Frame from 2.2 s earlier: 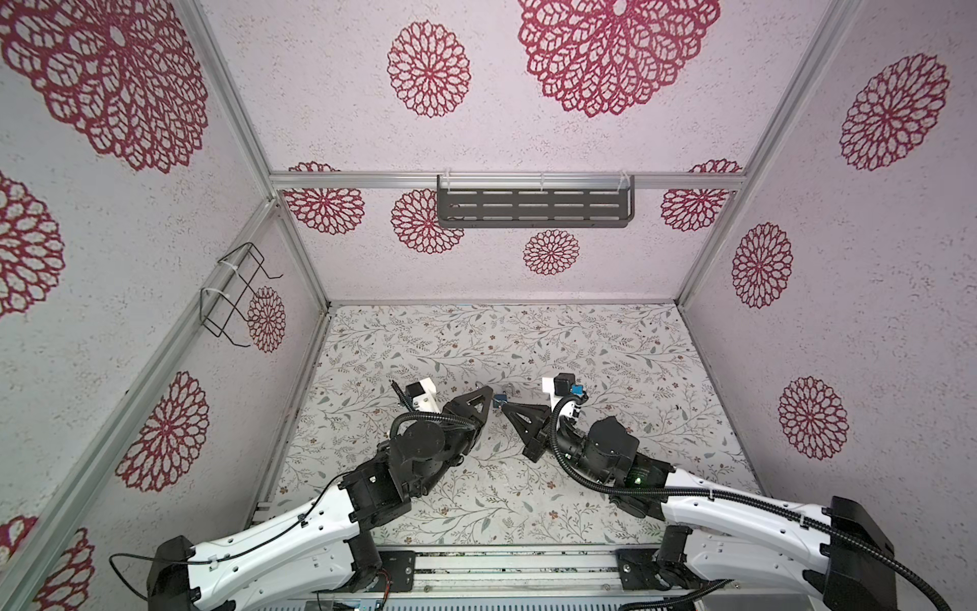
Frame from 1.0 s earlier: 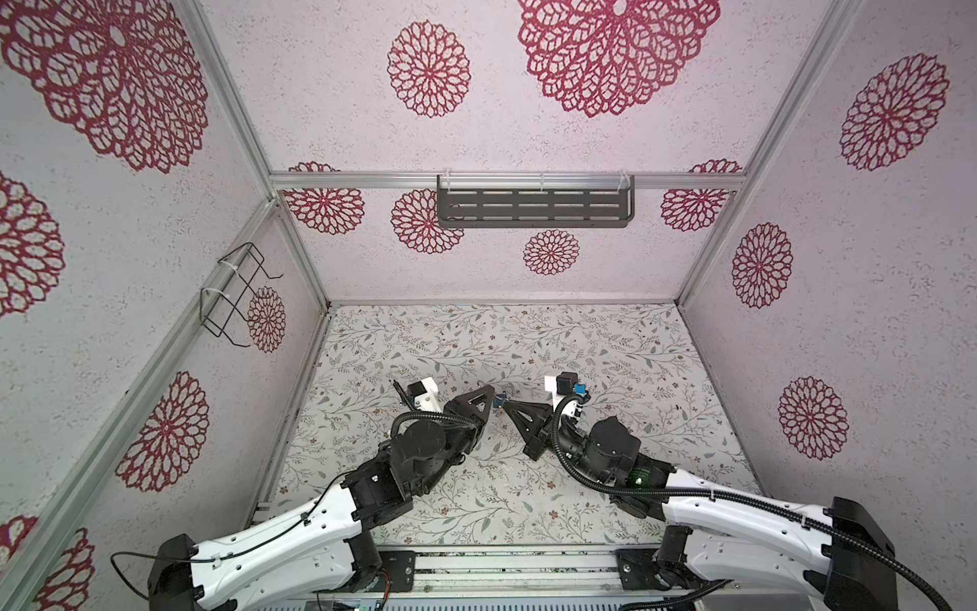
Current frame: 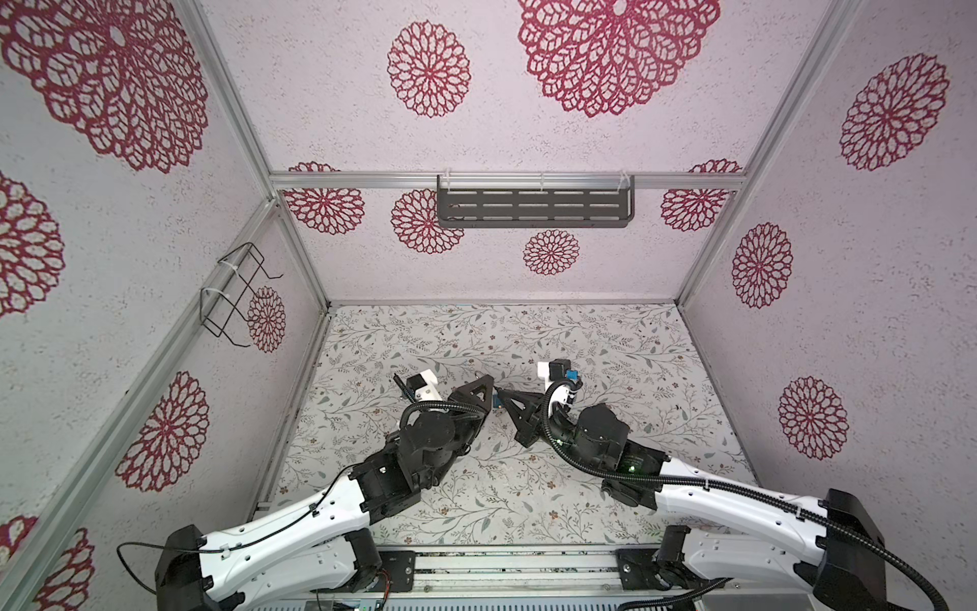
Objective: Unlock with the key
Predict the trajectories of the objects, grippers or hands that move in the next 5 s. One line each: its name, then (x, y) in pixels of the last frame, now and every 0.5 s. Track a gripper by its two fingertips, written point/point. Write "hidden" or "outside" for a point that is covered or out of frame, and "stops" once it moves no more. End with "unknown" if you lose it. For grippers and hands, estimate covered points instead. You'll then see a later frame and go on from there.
brass padlock: (490, 388) (491, 388) (491, 389) (489, 392) (484, 402) (482, 413) (484, 420) (490, 422) (492, 422) (489, 425) hidden
robot's left gripper: (489, 388)/(493, 380) (490, 392)/(494, 384) (494, 383)/(498, 375) (487, 391)/(491, 384) (469, 401)/(476, 395) (466, 418)/(477, 421) (480, 421)/(490, 427) (483, 419)/(493, 425) (483, 419)/(493, 425) (479, 423)/(489, 427) (496, 461)/(507, 460)
robot's right gripper: (498, 394)/(499, 394) (498, 394)/(499, 394) (500, 384)/(501, 384) (496, 392)/(496, 392) (510, 390)/(518, 388) (519, 388)/(546, 381) (495, 403)/(525, 392) (487, 405)/(520, 391) (492, 403)/(524, 385) (511, 407)/(545, 390) (561, 402)/(597, 400)

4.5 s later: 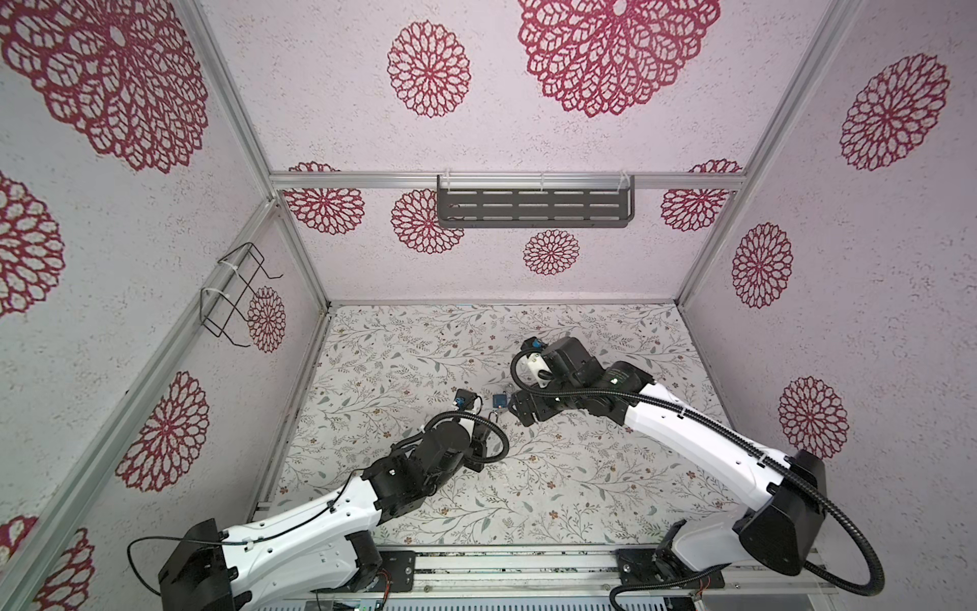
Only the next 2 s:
brass padlock: (489, 425) hidden hidden (511, 467) (511, 467)
robot's left gripper: (479, 423)/(489, 427) (496, 461)/(507, 460) (502, 471)/(521, 469) (409, 387)/(445, 366) (323, 411)/(361, 395)
robot's right gripper: (511, 407)/(545, 390) (561, 402)/(597, 400) (574, 396)/(609, 398) (629, 385)/(667, 397) (629, 386)/(667, 392)

